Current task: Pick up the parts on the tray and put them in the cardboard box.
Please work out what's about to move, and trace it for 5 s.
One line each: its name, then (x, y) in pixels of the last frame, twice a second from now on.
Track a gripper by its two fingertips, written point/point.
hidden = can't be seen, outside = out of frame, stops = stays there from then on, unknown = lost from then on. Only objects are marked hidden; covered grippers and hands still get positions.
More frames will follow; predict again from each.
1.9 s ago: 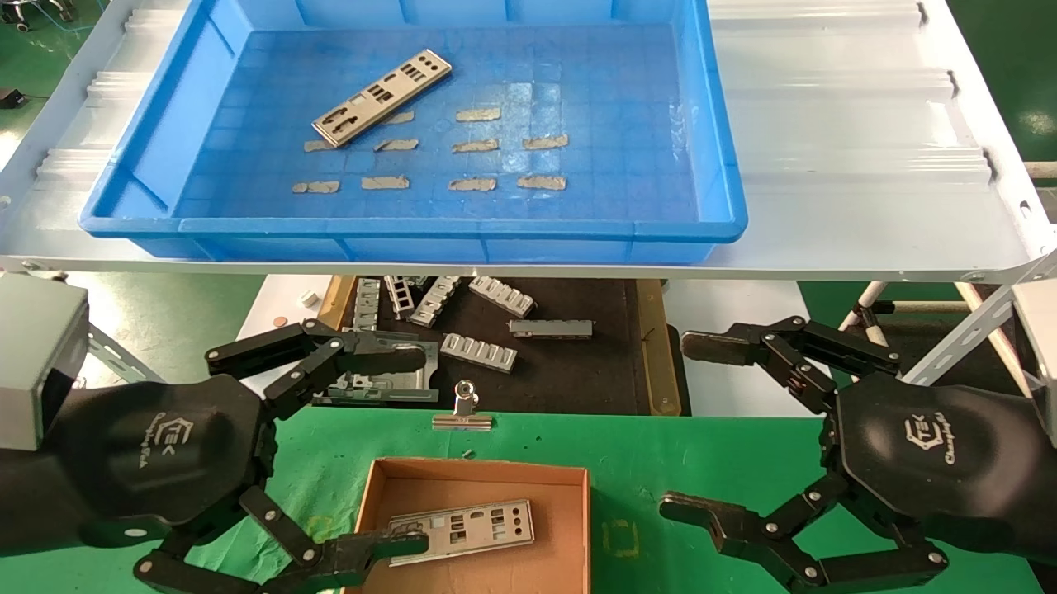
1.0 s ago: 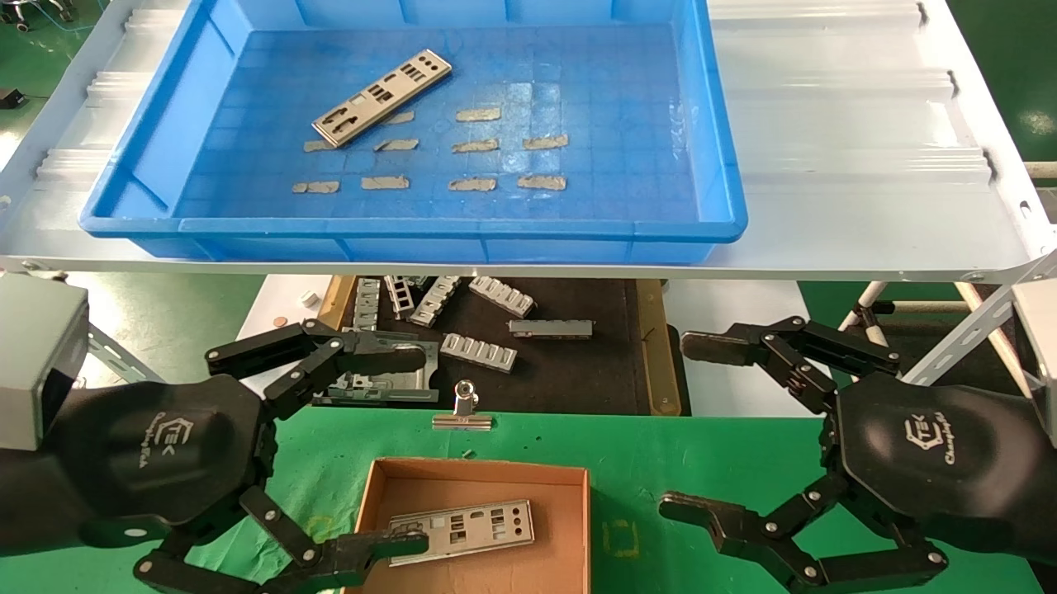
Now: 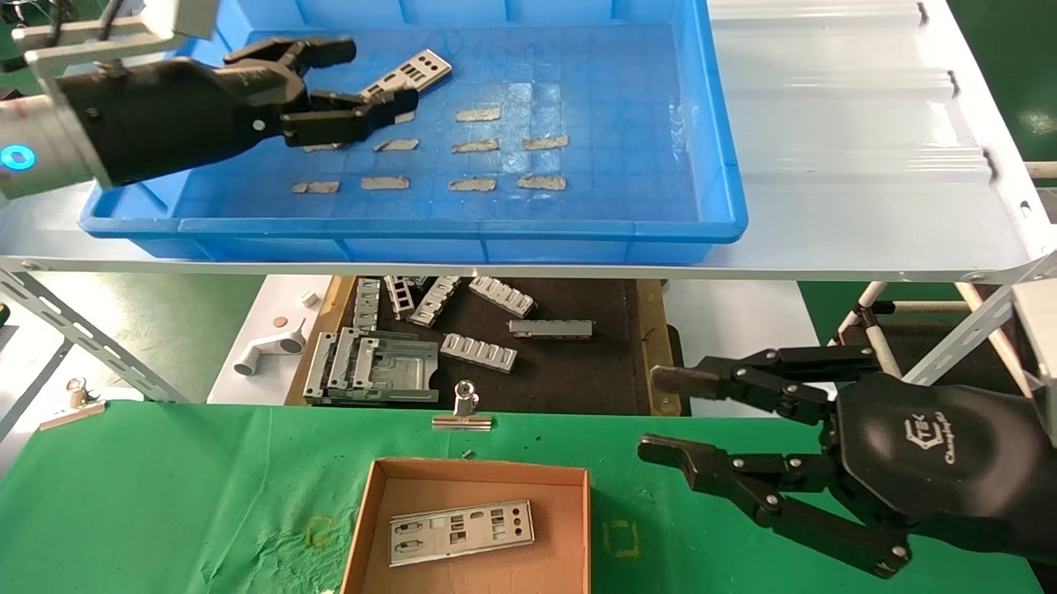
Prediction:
silver metal I/O shield plate: (381, 97) (381, 97) (382, 97) (383, 97) (380, 96) (377, 76) (388, 84) (407, 120) (418, 345) (438, 480) (458, 521)
left gripper: (355, 49)/(418, 99) (358, 64)/(421, 109) (357, 62)/(418, 103) (366, 66)/(413, 97) (372, 70)/(406, 89) (372, 52)/(403, 69) (383, 58)/(408, 88) (401, 89)/(418, 138) (430, 302)/(427, 376) (455, 448)/(456, 505) (472, 492)/(476, 541)
right gripper: (652, 378)/(639, 447) (644, 404)/(642, 421) stops

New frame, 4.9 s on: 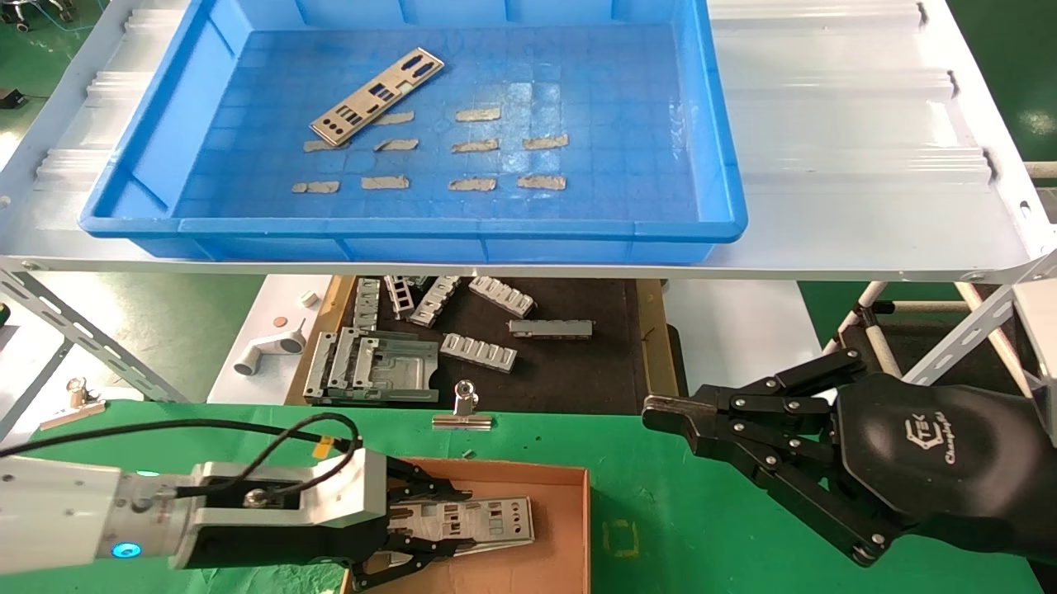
left gripper: (471, 493)/(474, 543) (477, 488)/(484, 531) (474, 492)/(482, 535) (472, 491)/(480, 541) (470, 490)/(478, 547) (464, 471)/(474, 546) (463, 439)/(480, 535) (463, 410)/(488, 518) (460, 386)/(484, 507) (449, 360)/(466, 511) (432, 358)/(441, 528)
right gripper: (644, 408)/(642, 417) (644, 408)/(642, 417) (644, 408)/(642, 417) (644, 408)/(642, 417) (644, 408)/(642, 417) (644, 408)/(642, 417) (645, 406)/(643, 418) (648, 393)/(641, 431) (659, 368)/(643, 463) (675, 349)/(654, 492) (682, 345)/(661, 505)

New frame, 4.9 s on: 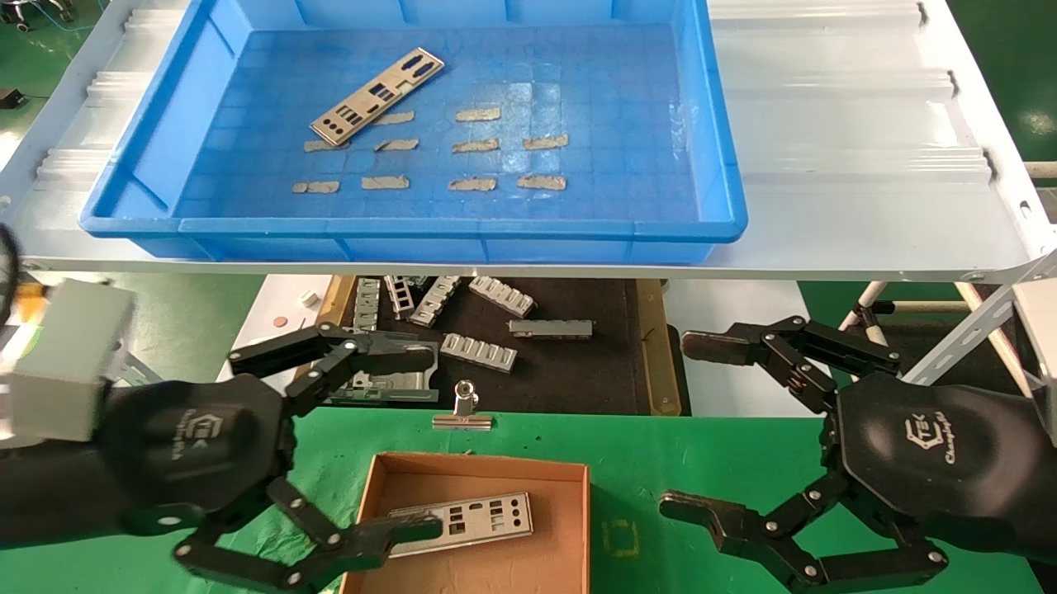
left gripper: (433, 358)/(443, 526) (429, 358)/(436, 533) (426, 358)/(429, 540) stops

